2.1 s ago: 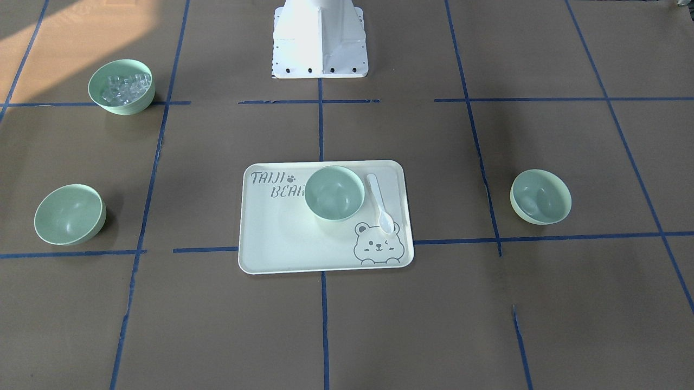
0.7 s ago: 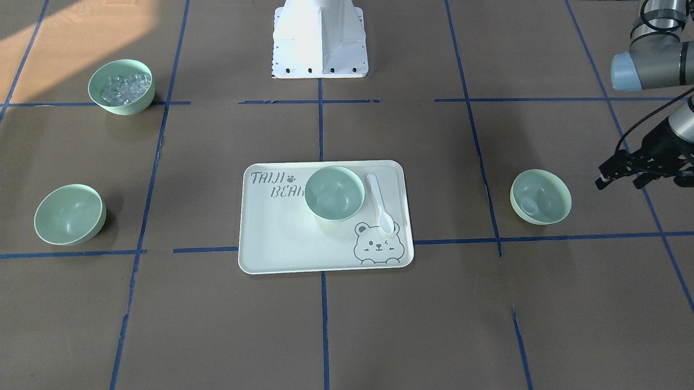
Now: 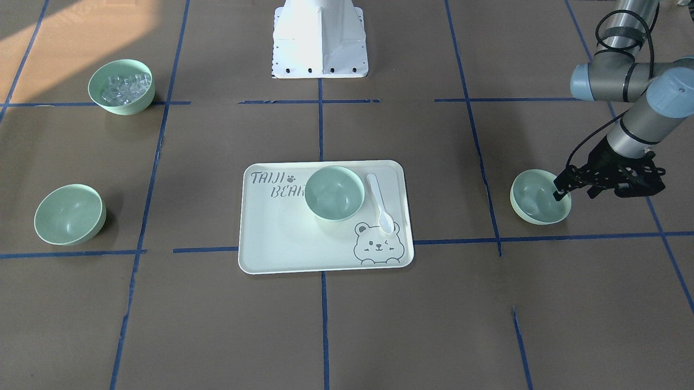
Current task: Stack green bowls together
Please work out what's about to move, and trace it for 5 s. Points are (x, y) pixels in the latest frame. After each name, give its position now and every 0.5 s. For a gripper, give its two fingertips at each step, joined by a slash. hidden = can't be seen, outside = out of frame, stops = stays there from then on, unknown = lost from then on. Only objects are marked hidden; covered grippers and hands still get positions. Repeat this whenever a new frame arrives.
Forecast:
empty green bowl: (540, 197) (539, 196) (540, 195) (525, 193) (486, 191) (448, 188) (414, 182) (382, 178) (357, 178) (343, 182) (336, 186)
empty green bowl: (71, 215) (71, 215) (71, 215) (71, 215) (71, 215) (71, 214) (77, 212) (77, 211) (72, 210) (74, 209) (103, 206)
robot's left gripper: (589, 196)/(557, 198) (570, 198)/(554, 199) (561, 192)/(559, 192) (556, 189)/(554, 190) (513, 184)/(512, 184) (473, 176)/(471, 177) (446, 173)/(444, 174) (407, 165)/(406, 166) (377, 167)/(376, 168) (365, 171)/(363, 171) (358, 177)/(354, 180)
robot's right gripper: outside outside outside outside (30, 201)/outside (59, 208)/(22, 211) (64, 216)/(54, 217) (63, 213)/(61, 213) (55, 214)/(53, 214) (58, 215)/(56, 215) (61, 212)/(60, 212)

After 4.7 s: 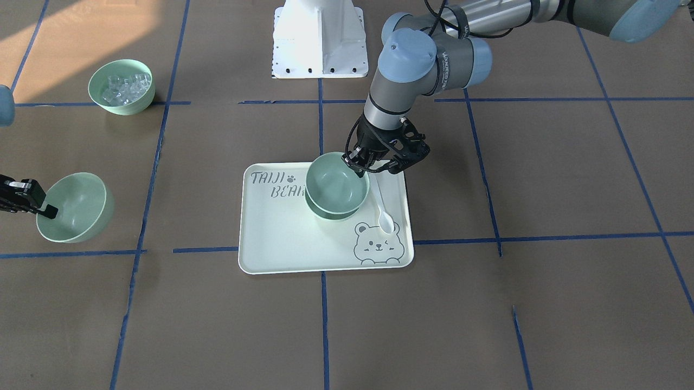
empty green bowl: (75, 208) (124, 204) (173, 199) (255, 187) (306, 182) (325, 186) (333, 187) stops
robot's left gripper: (361, 174)/(360, 174) (368, 175)/(351, 183) (427, 174)/(390, 186) (504, 182)/(462, 192) (547, 188)/(502, 197) (560, 190)/(514, 199) (562, 190)/(516, 199) (595, 190)/(548, 195) (682, 186)/(631, 186) outside outside
robot's right gripper: (59, 214)/(57, 214) (68, 210)/(66, 211) (132, 207)/(130, 207) (237, 196)/(235, 196) (290, 184)/(288, 185) (305, 185)/(303, 185) (315, 184)/(291, 187) (249, 208)/(205, 212) (115, 219)/(66, 230) outside outside

